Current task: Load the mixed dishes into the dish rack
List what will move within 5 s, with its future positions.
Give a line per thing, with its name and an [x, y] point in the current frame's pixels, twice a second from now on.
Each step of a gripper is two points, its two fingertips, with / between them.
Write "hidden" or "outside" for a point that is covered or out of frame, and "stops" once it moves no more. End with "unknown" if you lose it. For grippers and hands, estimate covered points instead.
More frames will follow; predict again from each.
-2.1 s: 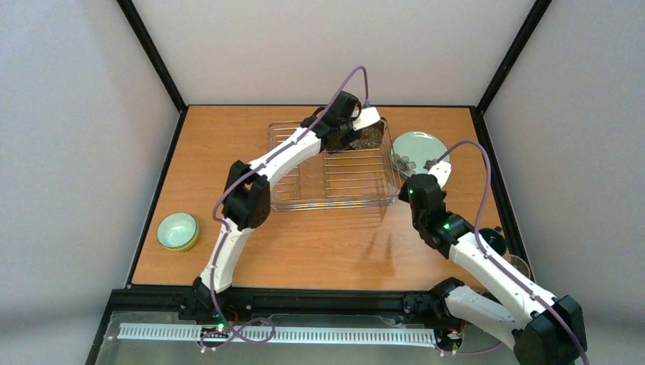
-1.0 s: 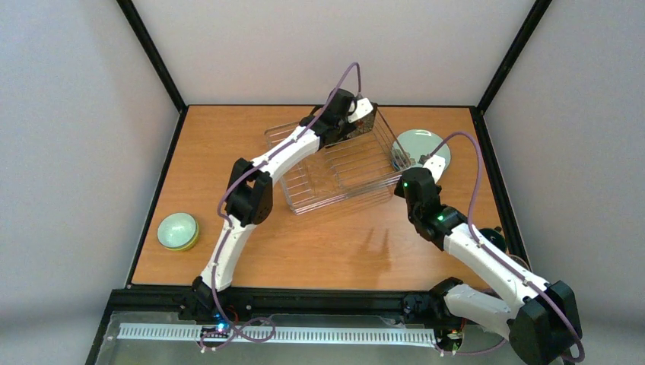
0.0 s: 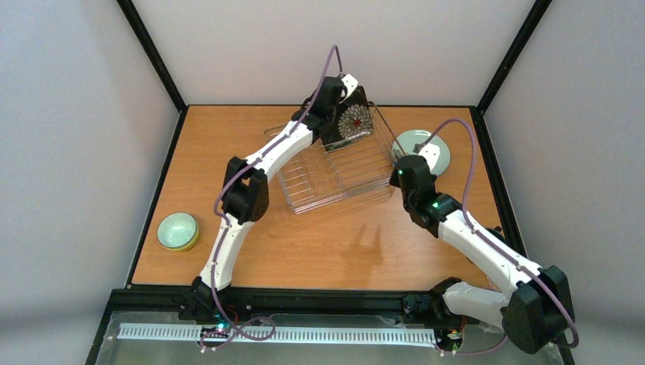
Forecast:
wire dish rack: [335, 161] [335, 161] [335, 161] [335, 161] [335, 161] [331, 162] [321, 165] stops
black square floral plate: [344, 118] [344, 118] [344, 118] [344, 118] [344, 118] [342, 120] [337, 124] [333, 128] stops
left gripper: [331, 120]/[337, 115] [320, 136]/[326, 132] [309, 152]/[316, 150] [300, 166]/[308, 165] [294, 181]/[303, 180] [290, 188]/[300, 186] [281, 197]/[291, 195] [272, 205]/[282, 203] [267, 203]/[277, 201] [270, 187]/[281, 185] [293, 161]/[302, 157]
right gripper: [390, 182]/[397, 185] [379, 175]/[387, 177] [369, 168]/[377, 170] [365, 169]/[373, 171] [362, 169]/[370, 171] [349, 174]/[358, 176] [335, 177]/[344, 179] [326, 189]/[335, 191] [325, 191]/[334, 193] [329, 174]/[337, 176] [348, 152]/[356, 156]

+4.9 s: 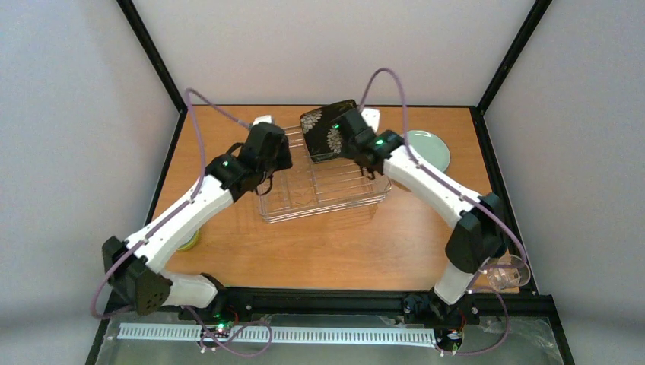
left gripper: [280, 168]/[291, 165] [344, 131]/[345, 125] [375, 127]/[372, 120] [382, 133]/[379, 126] [386, 131]/[383, 125] [388, 133]/[385, 127] [389, 136]/[386, 130] [391, 139]/[388, 133] [390, 141]/[388, 135] stops
right gripper: [337, 153]/[345, 156] [394, 149]/[401, 153] [432, 150]/[438, 156] [443, 155]/[448, 160] [443, 158]/[447, 162] [440, 159]/[444, 162] [439, 158]/[444, 162] [439, 157]/[444, 161] [440, 156]/[445, 160] stops

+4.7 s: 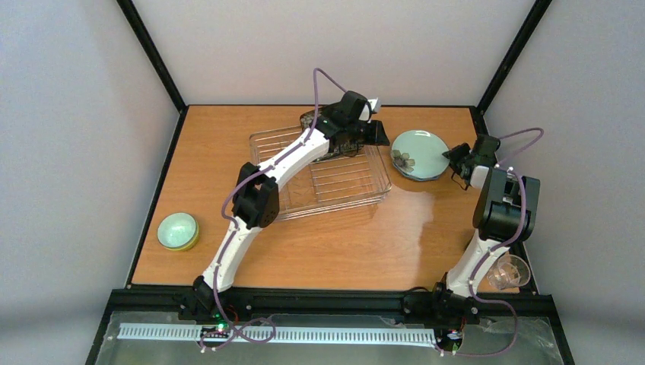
left gripper: [389, 144]/[387, 139] [389, 144]/[387, 139] [389, 145]/[387, 139] [391, 146]/[388, 140] [393, 149]/[390, 143] [396, 152]/[393, 145] [401, 157]/[398, 151] [411, 166]/[408, 160] stops

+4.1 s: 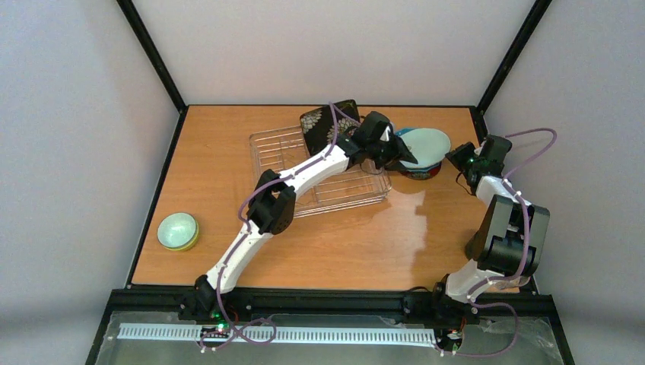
left gripper: [417, 163]/[413, 158] [416, 163]/[412, 158] [414, 162]/[411, 157] [412, 161]/[410, 156] [411, 160]/[409, 155] [409, 160]/[408, 155] [407, 159]/[407, 154] [406, 158]/[406, 153] [404, 157]/[405, 152] stops
right gripper: [445, 154]/[450, 159] [444, 153]/[448, 158] [442, 152]/[446, 158] [440, 151]/[444, 157] [438, 150]/[443, 156] [436, 149]/[441, 155] [435, 148]/[439, 154] [433, 147]/[438, 153] [431, 146]/[436, 152] stops

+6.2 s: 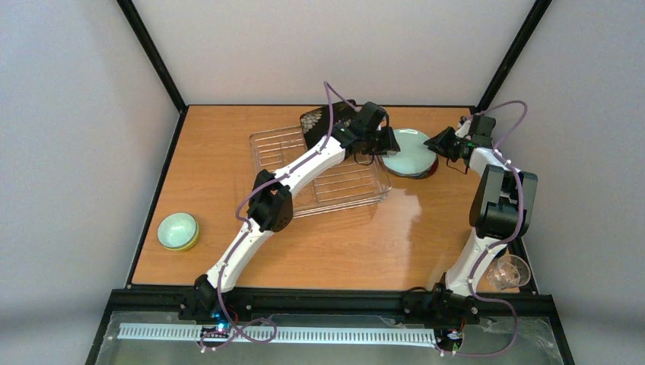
right gripper: [423, 142]/[428, 148] [426, 140]/[431, 147] [431, 144]/[436, 151] [431, 147]/[436, 153] [430, 150]/[435, 155] [429, 153]/[434, 157] [428, 153]/[434, 157] [427, 153]/[433, 157] [422, 152]/[428, 156] stops

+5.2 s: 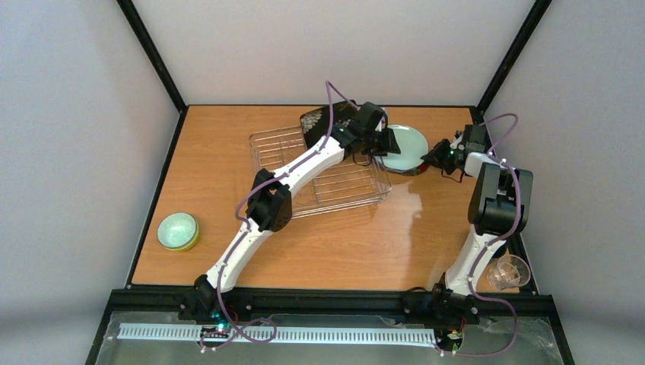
pale green flower plate: [401, 148] [403, 152] [409, 157] [414, 162] stops
blue plate: [402, 151] [403, 154] [407, 158] [411, 162] [414, 165] hidden hidden hidden hidden hidden hidden
left gripper: [397, 155]/[401, 152] [397, 156]/[401, 153] [397, 158]/[401, 154] [398, 159]/[402, 155] [398, 161]/[403, 157] [400, 166]/[405, 161] [402, 170]/[407, 166] [404, 174]/[410, 170] [406, 179]/[412, 174] [408, 183]/[415, 178] [410, 187]/[417, 183]
right gripper: [420, 157]/[426, 161] [422, 162]/[428, 165] [429, 169]/[434, 169] [435, 176]/[440, 173] [441, 181]/[445, 175] [441, 177]/[445, 172] [442, 172]/[446, 169] [442, 168]/[447, 167] [443, 164]/[447, 164] [443, 160]/[448, 161] [444, 156]/[449, 158]

